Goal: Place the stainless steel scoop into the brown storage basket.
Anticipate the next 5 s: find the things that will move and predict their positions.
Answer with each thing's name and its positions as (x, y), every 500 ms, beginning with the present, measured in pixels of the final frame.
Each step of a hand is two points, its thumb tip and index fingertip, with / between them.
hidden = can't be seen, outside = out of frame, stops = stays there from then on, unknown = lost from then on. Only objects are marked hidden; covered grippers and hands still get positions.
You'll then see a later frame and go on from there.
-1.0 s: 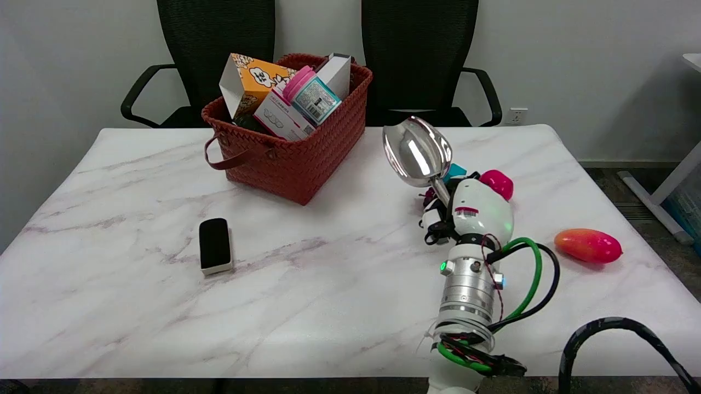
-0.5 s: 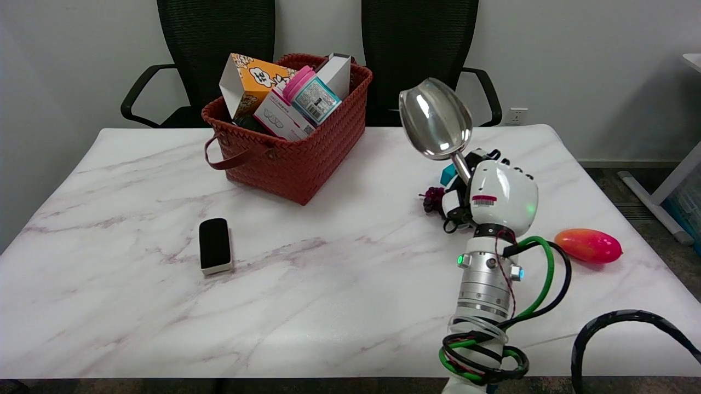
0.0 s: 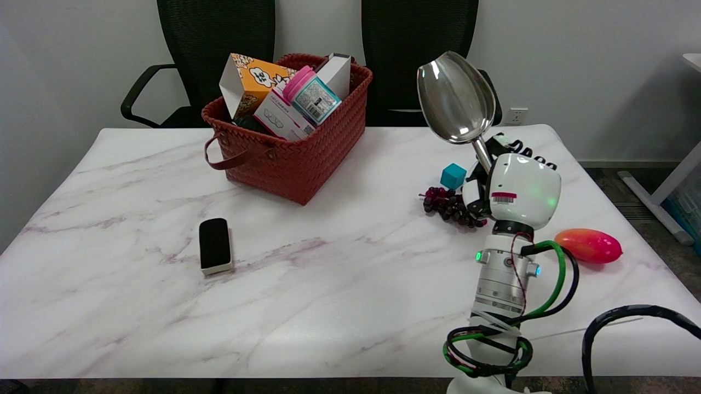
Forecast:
stainless steel scoop: (460, 107) (456, 96) (439, 58) (423, 17) hidden (280, 1) (271, 12) (274, 32) (284, 38) (290, 51) (299, 50)
five-fingered robot hand: (471, 175)/(492, 139) (479, 165)/(490, 127) (455, 104)/(466, 75) (431, 42)/(443, 21) (379, 11)/(391, 1) (327, 17)/(332, 3) (305, 37)/(306, 21) (310, 55)/(314, 37) (318, 59)/(322, 40) (325, 69)/(327, 38) (333, 73)/(330, 27)

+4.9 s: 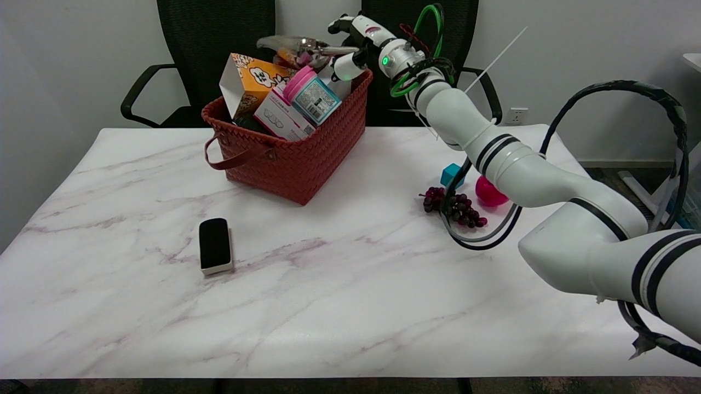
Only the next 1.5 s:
five-fingered robot hand: (333, 72)/(330, 27) (331, 75)/(334, 25) (340, 61)/(341, 10) (387, 47)/(393, 19)

